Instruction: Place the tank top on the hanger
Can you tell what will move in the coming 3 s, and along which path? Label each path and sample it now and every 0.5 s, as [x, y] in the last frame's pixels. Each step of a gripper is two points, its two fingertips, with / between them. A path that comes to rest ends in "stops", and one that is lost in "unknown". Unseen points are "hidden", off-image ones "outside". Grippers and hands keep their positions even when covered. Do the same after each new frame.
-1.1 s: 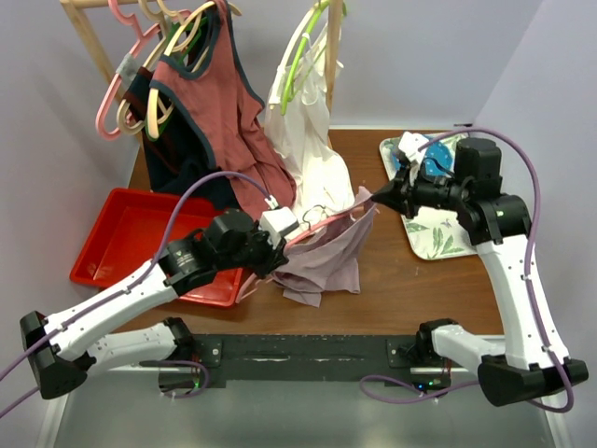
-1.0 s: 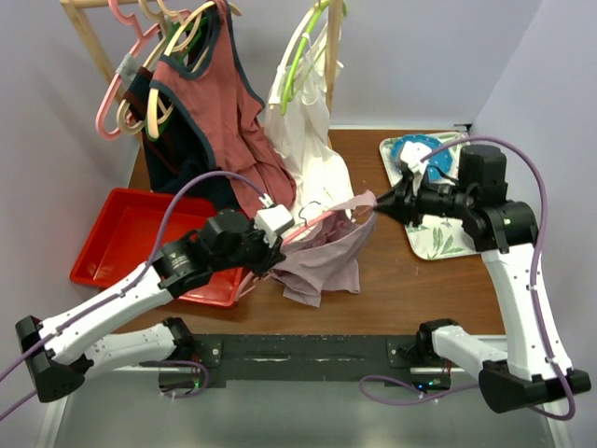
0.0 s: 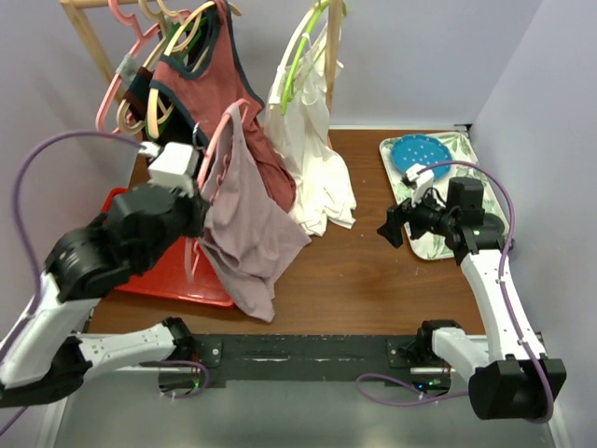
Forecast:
mauve tank top: [249, 222] [256, 198] [261, 163] [263, 132] [261, 122] [258, 127] [258, 127]
pink plastic hanger: [215, 179] [232, 134] [245, 89] [252, 55] [246, 43] [235, 54] [235, 54]
robot's left gripper: [205, 200]/[210, 201] [221, 135]/[225, 136] [228, 78]/[232, 78] [234, 50]/[238, 50] [234, 46]/[237, 46] [203, 57]/[235, 57] [148, 156]/[189, 165]
robot's right gripper: [378, 230]/[402, 210] [376, 231]/[398, 211] [375, 232]/[397, 212] [374, 233]/[395, 212] [374, 233]/[395, 212] [378, 231]/[401, 211] [406, 205]/[441, 193]

